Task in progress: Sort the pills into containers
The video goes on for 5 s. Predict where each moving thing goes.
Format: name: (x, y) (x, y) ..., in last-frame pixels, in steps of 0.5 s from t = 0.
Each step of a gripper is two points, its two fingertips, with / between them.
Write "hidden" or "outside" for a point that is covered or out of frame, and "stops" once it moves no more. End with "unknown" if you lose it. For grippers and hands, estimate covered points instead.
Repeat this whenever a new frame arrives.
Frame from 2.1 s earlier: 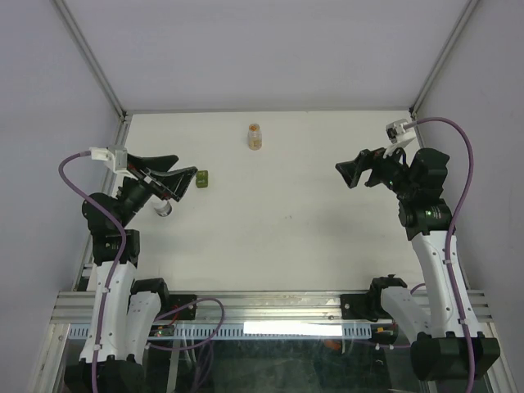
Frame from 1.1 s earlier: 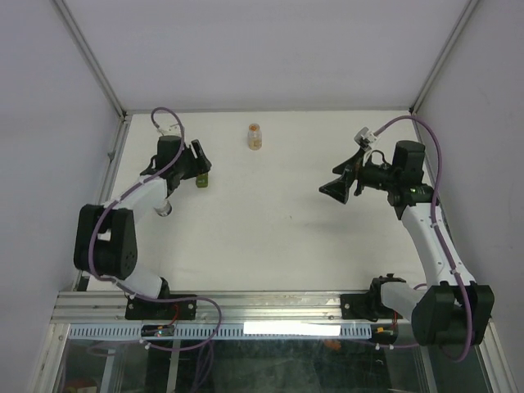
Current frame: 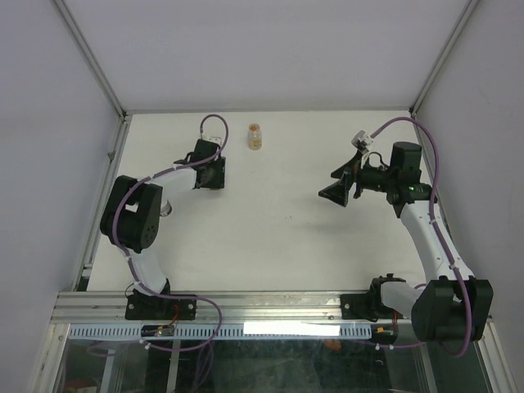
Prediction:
robot's left gripper: (212, 184)/(223, 184) (279, 220)/(284, 230) (292, 229)/(295, 246) (276, 215)/(285, 245) (272, 224)/(279, 252) (274, 228)/(280, 253) (280, 227)/(286, 252) (282, 226)/(288, 248) (281, 228)/(287, 249) stops
robot's right gripper: (320, 192)/(331, 174) (322, 199)/(332, 177) (325, 202)/(335, 179) (324, 225)/(327, 195) (307, 249)/(300, 225) (300, 243)/(294, 225) (298, 242)/(293, 227) (297, 242)/(293, 228) (298, 243)/(292, 227) (297, 242)/(293, 230) (297, 243)/(293, 232)

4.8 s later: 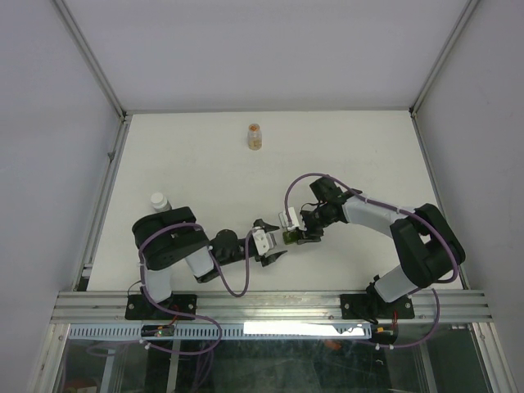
robot's left gripper: (280, 229)/(287, 250) (284, 231)/(290, 247) (285, 233)/(290, 247) (286, 235)/(290, 246) (285, 237)/(290, 247) stops

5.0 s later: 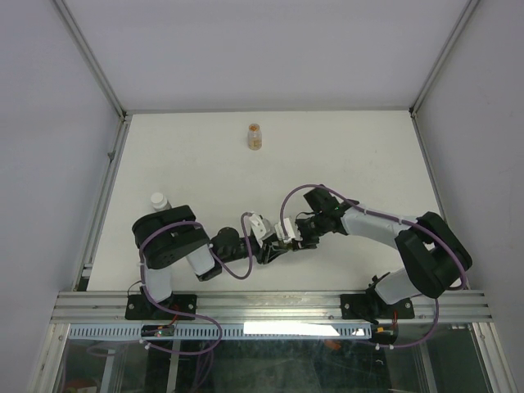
robot's left gripper: (283, 239)/(287, 248) (281, 237)/(285, 245) (274, 233)/(282, 248) (275, 236)/(282, 259) (281, 236)/(288, 254) (282, 237)/(288, 253) (277, 237)/(284, 256) (266, 234)/(277, 255) (262, 236)/(272, 256) stops
robot's right gripper: (293, 249)/(289, 237) (292, 247)/(288, 236) (291, 247)/(287, 236) (292, 248)/(288, 237) (292, 248)/(288, 237) (292, 248)/(289, 237) (293, 248)/(290, 236) (296, 241)/(295, 230) (294, 245)/(292, 224) (287, 244)/(286, 228) (278, 231)/(280, 221)

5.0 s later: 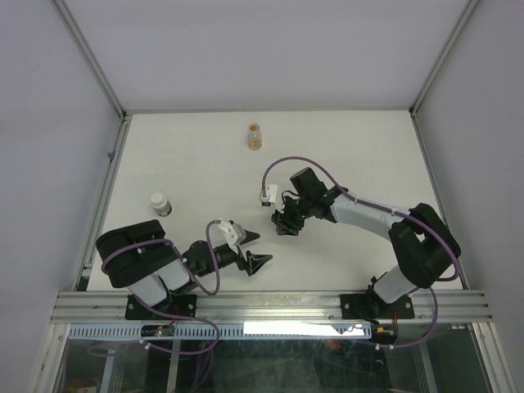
robot's left gripper: (260, 236)/(272, 255) (265, 225)/(279, 230) (268, 207)/(281, 206) (275, 203)/(279, 202) (274, 204)/(279, 203) (268, 208)/(272, 208) (269, 208)/(273, 208) (271, 211)/(275, 211) stops
robot's right gripper: (278, 232)/(280, 221) (268, 203)/(276, 198) (266, 199)/(274, 196) (268, 196)/(276, 194) (273, 195)/(280, 195) (280, 196)/(290, 196) (288, 196)/(296, 195) (292, 193)/(301, 190) (291, 198)/(297, 195) (288, 203)/(291, 201) (286, 204)/(287, 204)

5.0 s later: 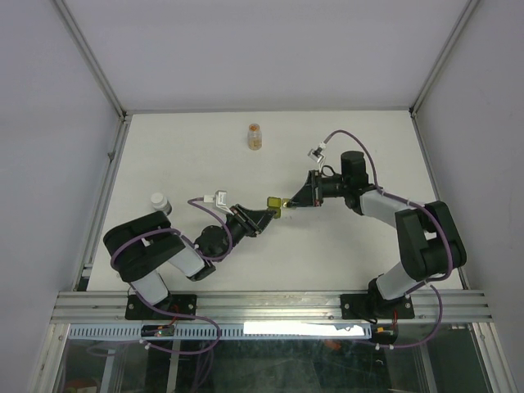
green pill box: (276, 206) (280, 198) (282, 218) (285, 239) (286, 236) (286, 233) (286, 228) (283, 229) hidden hidden hidden
robot's left gripper: (272, 211)/(275, 210) (261, 210)/(267, 209) (241, 211)/(249, 215) (240, 221)/(248, 226) (241, 225)/(247, 227) stops
robot's right gripper: (287, 204)/(287, 204) (291, 195)/(292, 195) (296, 217)/(296, 216) (288, 227)/(290, 222) (296, 224)/(295, 218) (284, 262)/(284, 262) (288, 245)/(288, 245) (289, 239)/(289, 237) (286, 246)/(286, 245) (280, 238)/(280, 237) (278, 237)/(278, 234)

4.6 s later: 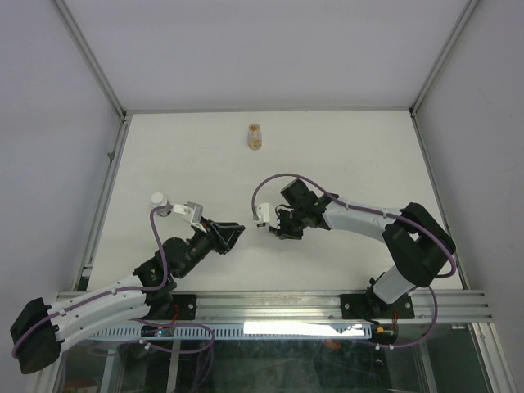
clear bottle of orange pills: (255, 137) (255, 137) (255, 137) (255, 137) (255, 137) (256, 141) (267, 171) (277, 197) (288, 198) (298, 200) (299, 200)
robot's left gripper: (238, 223)/(243, 226) (238, 223)/(243, 225) (232, 196)/(255, 202) (237, 140)/(261, 140) (241, 137)/(263, 139) (252, 134)/(262, 135) (256, 139)/(266, 141) (272, 190)/(280, 191) (284, 194)/(293, 193) (294, 196)/(304, 194) (295, 197)/(305, 195)
robot's right gripper: (280, 238)/(280, 236) (278, 237)/(278, 234) (294, 208)/(300, 189) (302, 184)/(309, 167) (308, 185)/(316, 171) (308, 185)/(316, 171) (308, 200)/(312, 183) (306, 207)/(309, 181) (299, 214)/(299, 186) (291, 213)/(292, 190) (290, 213)/(291, 193)

